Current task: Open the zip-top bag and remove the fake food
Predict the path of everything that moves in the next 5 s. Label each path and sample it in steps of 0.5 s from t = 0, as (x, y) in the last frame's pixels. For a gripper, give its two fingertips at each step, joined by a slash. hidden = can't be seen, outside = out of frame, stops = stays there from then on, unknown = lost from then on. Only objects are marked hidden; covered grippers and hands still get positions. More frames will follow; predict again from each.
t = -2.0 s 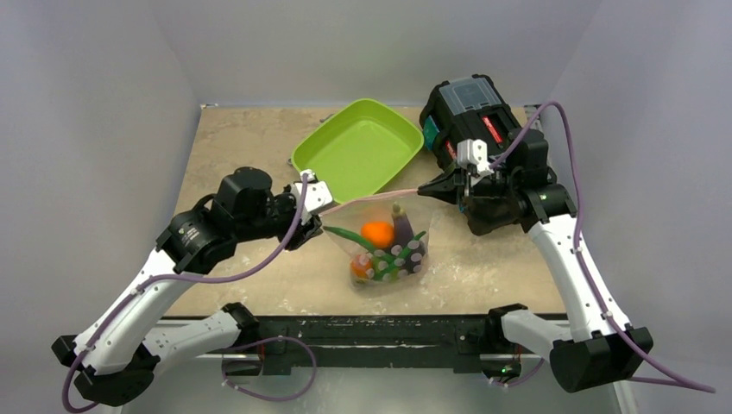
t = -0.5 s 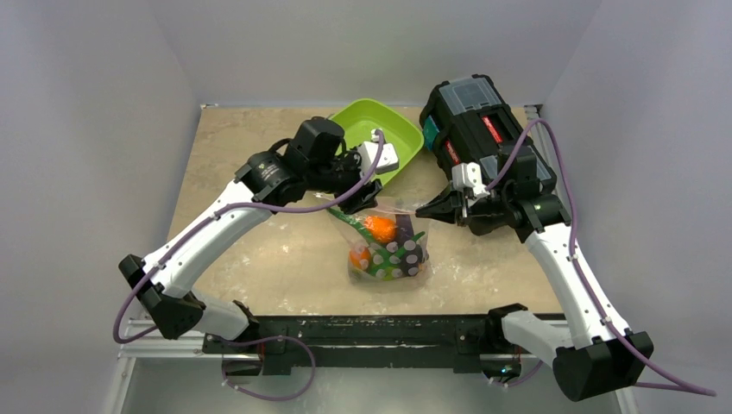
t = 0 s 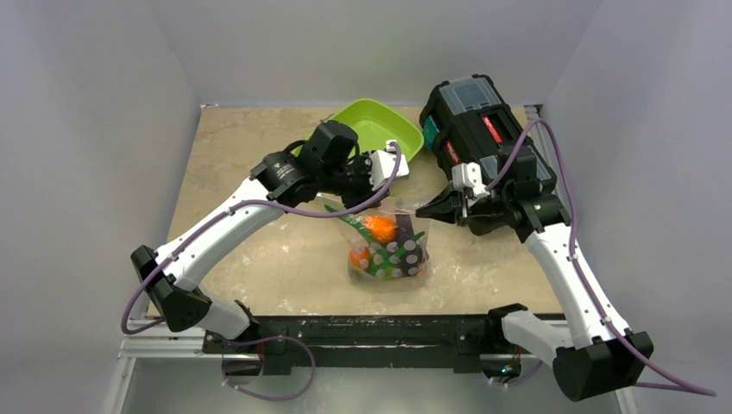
clear zip-top bag: (384, 241) (385, 241) (320, 218) (300, 219) (318, 237) (327, 236) (335, 235) (345, 233) (348, 236) stops
toy orange: (380, 230) (380, 228) (314, 219) (288, 218) (318, 232) (329, 232) (339, 233) (353, 234) (355, 238) stops
purple toy eggplant: (407, 244) (407, 242) (341, 219) (309, 214) (327, 219) (342, 215) (350, 215) (360, 216) (366, 220) (363, 223) (361, 225)
long green toy chili: (353, 225) (355, 221) (307, 238) (287, 236) (307, 252) (320, 252) (333, 251) (351, 248) (355, 253) (358, 256) (362, 257)
green-orange toy mango: (365, 260) (365, 257) (303, 245) (267, 240) (285, 262) (297, 263) (307, 264) (321, 261) stops
green toy apple: (385, 265) (385, 264) hidden hidden (279, 244) (290, 246) (300, 245) (312, 242) stops
thin green toy bean: (407, 247) (407, 245) (341, 232) hidden hidden hidden hidden hidden hidden hidden hidden
robot's left gripper: (377, 189)/(380, 203) (376, 200)/(376, 200) (309, 181)/(309, 181) (315, 188)/(315, 188) (351, 209)/(351, 209) (363, 206)/(363, 206) (367, 204)/(367, 204) (368, 209)/(368, 209) (382, 213)/(382, 213) (385, 219)/(385, 219) (393, 219)/(393, 219)
robot's right gripper: (417, 214)/(417, 214) (417, 219)/(416, 208) (423, 227)/(424, 188) (420, 225)/(422, 191) (395, 224)/(400, 199) (373, 207)/(387, 204) (376, 211)/(376, 211) (401, 202)/(413, 195) (400, 222)/(408, 194) (383, 234)/(389, 215) (379, 242)/(384, 228)

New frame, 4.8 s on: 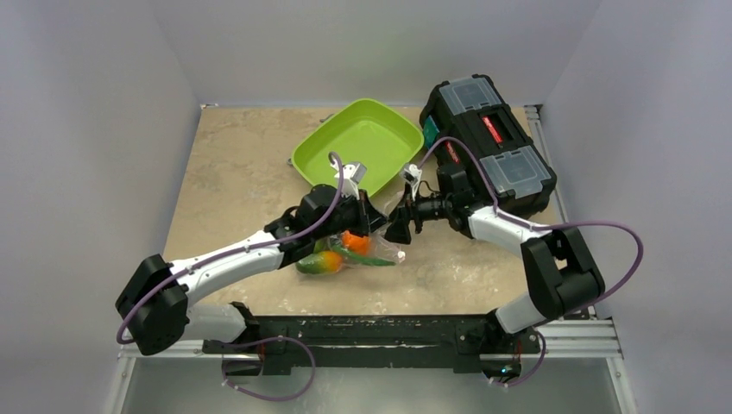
toy orange: (357, 241) (360, 242) (360, 244) (363, 244) (371, 245) (377, 245) (385, 239) (403, 234) (413, 229) (420, 213) (412, 185)
robot's left gripper: (389, 220)/(389, 220) (392, 220)/(393, 220) (367, 222)/(373, 226) (343, 231)/(343, 231) (360, 241)/(360, 241) (365, 245)/(365, 245) (350, 233)/(351, 233) (317, 237)/(330, 241) (306, 247)/(324, 253) (302, 251)/(322, 258) (300, 252)/(323, 260)
robot's right gripper: (380, 239)/(385, 223) (379, 244)/(384, 230) (377, 247)/(383, 234) (374, 248)/(380, 234) (370, 252)/(377, 239) (371, 251)/(378, 242) (378, 237)/(383, 224) (395, 233)/(400, 220) (405, 228)/(411, 215) (417, 221)/(425, 206) (408, 179)/(417, 163)

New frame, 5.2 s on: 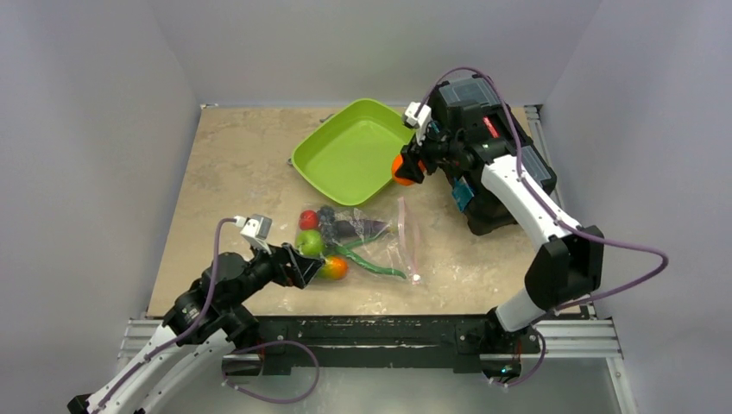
toy orange: (405, 170) (382, 145) (375, 158) stops
robot's left gripper: (299, 252)/(323, 259) (298, 251)/(323, 257) (298, 251)/(323, 257) (307, 255)/(329, 262) (322, 259)/(342, 266) (320, 248)/(343, 258) (311, 239)/(336, 249) (315, 220)/(336, 227) (327, 213)/(341, 217) (330, 216)/(341, 218) (332, 219)/(341, 221)
robot's right gripper: (398, 171)/(407, 155) (377, 144)/(387, 133) (366, 152)/(378, 146) (361, 156)/(380, 143) (392, 171)/(407, 143) (416, 212)/(429, 189) (420, 223)/(429, 197) (405, 239)/(403, 218) (405, 241)/(402, 227) (410, 249)/(408, 240) (400, 252)/(397, 237)

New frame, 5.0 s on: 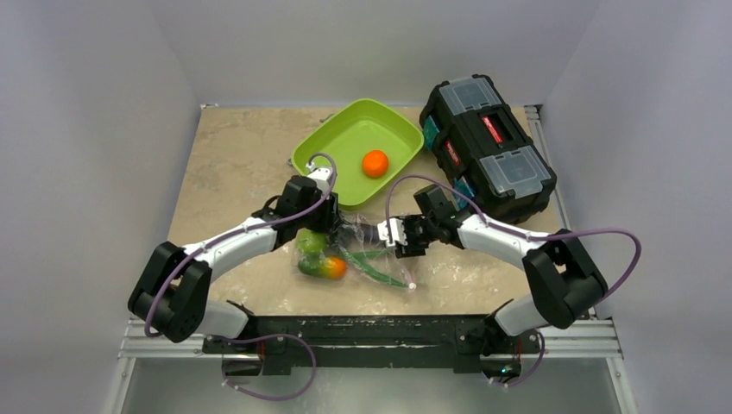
purple toy eggplant: (368, 234) (366, 237) (369, 231) (387, 231) (400, 231) (412, 235) (429, 236) (447, 236) (426, 196) (391, 159) (372, 141)
robot's left gripper: (332, 219)/(341, 221) (331, 222)/(340, 225) (314, 209)/(334, 215) (296, 219)/(318, 226) (298, 231)/(319, 237) (296, 237)/(317, 244) (294, 238)/(315, 245) (293, 239)/(314, 247) (293, 240)/(314, 248) (296, 246)/(315, 252) (296, 248)/(315, 254)
robot's right gripper: (400, 251)/(397, 235) (394, 245)/(394, 237) (396, 237)/(395, 230) (414, 241)/(414, 233) (428, 242)/(429, 234) (438, 245)/(439, 237) (457, 253)/(459, 245) (475, 252)/(477, 244) (460, 218)/(463, 210) (410, 173)/(413, 167) (388, 158)/(392, 153)

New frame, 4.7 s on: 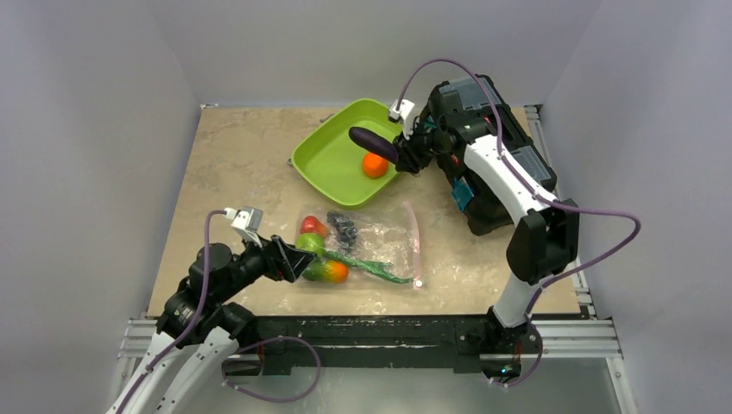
purple toy eggplant: (376, 145) (368, 138) (358, 146) (347, 164) (340, 176) stops
robot's left gripper: (296, 247)/(315, 253) (296, 249)/(317, 254) (294, 250)/(317, 255) (297, 252)/(319, 257) (310, 256)/(328, 263) (321, 264)/(340, 274) (321, 263)/(342, 272) (325, 262)/(345, 276) (357, 255)/(368, 289) (366, 249)/(371, 275) (368, 257)/(370, 263)
robot's right gripper: (397, 167)/(401, 161) (385, 159)/(389, 155) (365, 164)/(369, 159) (356, 174)/(367, 162) (374, 181)/(384, 157) (415, 223)/(421, 200) (427, 250)/(430, 227) (428, 257)/(428, 238) (412, 251)/(411, 243) (405, 251)/(404, 244) (403, 252)/(404, 246)

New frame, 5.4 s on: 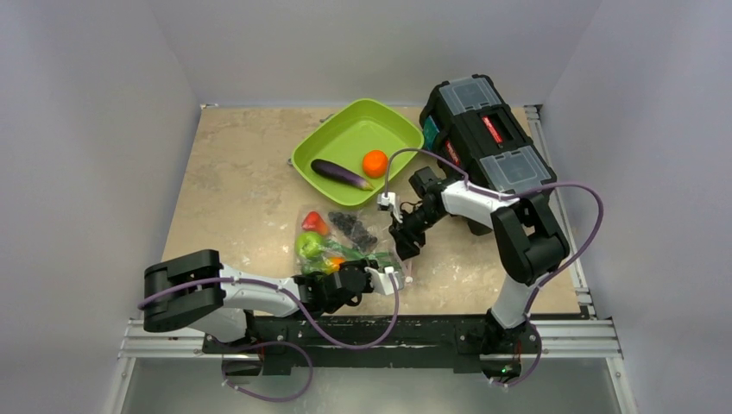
long green toy chili: (359, 255) (357, 254) (354, 253) (358, 243) (351, 239) (354, 224) (368, 219) (396, 230) (415, 229) (426, 229) (438, 230)
green-orange toy mango: (324, 268) (324, 269) (323, 273) hidden (328, 268) (319, 260) stops
robot's left gripper: (369, 259)/(369, 261) (369, 261)/(370, 261) (369, 258)/(371, 264) (352, 247)/(367, 272) (348, 264)/(360, 290) (344, 262)/(357, 287) (338, 250)/(357, 278) (322, 251)/(347, 276) (316, 253)/(341, 275) (310, 253)/(336, 273) (309, 254)/(335, 274)
robot's right gripper: (395, 262)/(396, 254) (391, 270)/(392, 261) (391, 267)/(391, 266) (401, 250)/(401, 249) (388, 258)/(388, 257) (390, 239)/(390, 238) (408, 235)/(408, 234) (434, 246)/(434, 245) (454, 244)/(454, 243) (468, 246)/(469, 245) (475, 247)/(475, 246)

